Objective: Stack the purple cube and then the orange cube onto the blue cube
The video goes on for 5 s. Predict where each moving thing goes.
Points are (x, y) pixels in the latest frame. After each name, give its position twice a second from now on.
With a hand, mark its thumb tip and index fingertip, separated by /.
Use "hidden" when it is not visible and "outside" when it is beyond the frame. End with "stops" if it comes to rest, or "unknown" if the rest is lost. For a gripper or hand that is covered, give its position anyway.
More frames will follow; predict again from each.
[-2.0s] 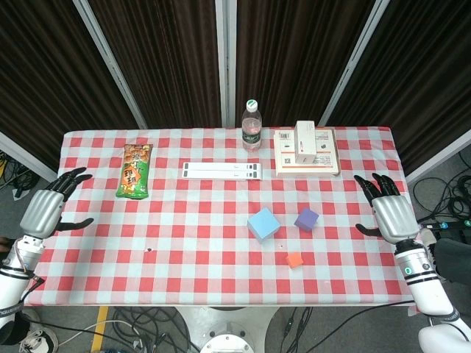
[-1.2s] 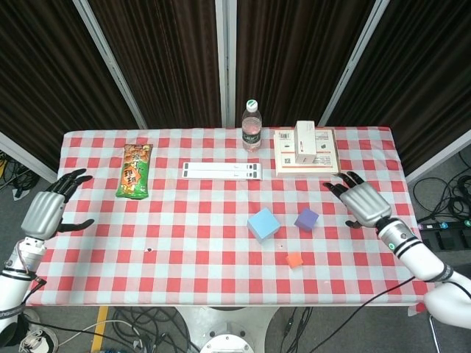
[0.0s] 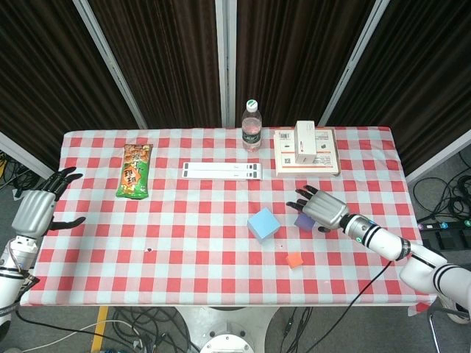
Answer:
purple cube: (306, 219) (306, 219) (306, 219) (306, 219) (306, 219) (304, 217) (299, 210) (284, 211) (270, 217) stops
left robot hand: (85, 218)/(82, 175) (84, 218)/(82, 175) (83, 217)/(80, 174) (81, 218)/(78, 175) (80, 218)/(76, 175) (81, 217)/(77, 174) (82, 218)/(79, 175) (80, 219)/(75, 175) (74, 219)/(68, 175) (73, 218)/(66, 175) (71, 218)/(64, 174)
right robot hand: (319, 229)/(286, 204) (319, 227)/(288, 204) (320, 226)/(286, 202) (317, 228)/(284, 206) (314, 226)/(284, 205) (312, 224)/(282, 201) (307, 217)/(278, 190) (292, 218)/(263, 189) (277, 225)/(250, 195) (275, 227)/(249, 197) (274, 228)/(248, 197)

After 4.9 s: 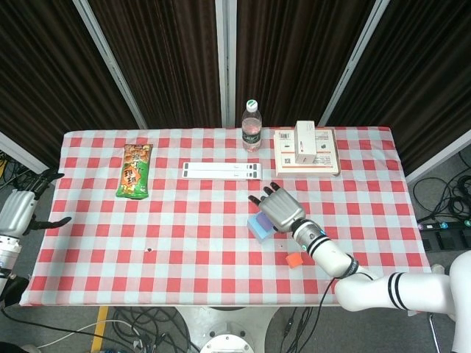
left robot hand: (71, 218)/(64, 174) (70, 218)/(63, 175) (69, 218)/(62, 175) (69, 218)/(62, 175) (71, 218)/(63, 174) (70, 220)/(62, 176) (67, 222)/(60, 178) (65, 222)/(58, 179) stops
right robot hand: (274, 227)/(248, 197) (273, 229)/(247, 198) (273, 230)/(247, 199) (273, 230)/(245, 196) (282, 230)/(251, 192) (298, 249)/(269, 210) (305, 268)/(280, 234) (304, 270)/(280, 241) (301, 269)/(278, 243) (299, 269)/(277, 244) (297, 268)/(276, 245)

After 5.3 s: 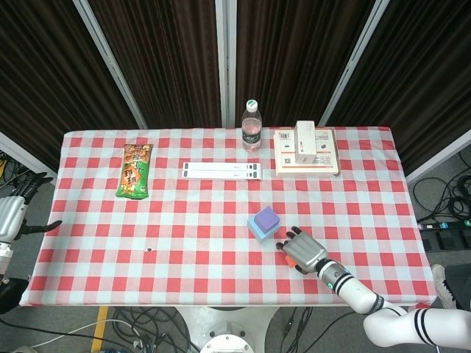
orange cube: (294, 260) (295, 256) (294, 241) (284, 216) (275, 206) (272, 212) stops
left robot hand: (62, 221)/(54, 178) (63, 221)/(55, 178) (66, 220)/(58, 177) (68, 216)/(59, 173) (69, 211)/(59, 168) (70, 210)/(59, 167) (69, 210)/(58, 167) (69, 209)/(58, 166) (70, 208)/(58, 165) (72, 209)/(62, 165) (76, 210)/(67, 166)
right robot hand: (296, 267)/(277, 246) (298, 263)/(279, 242) (297, 249)/(277, 227) (288, 222)/(267, 203) (279, 212)/(256, 196) (278, 217)/(254, 203) (277, 220)/(253, 206) (276, 220)/(252, 205) (276, 220)/(249, 204) (297, 207)/(270, 177) (323, 189)/(301, 143)

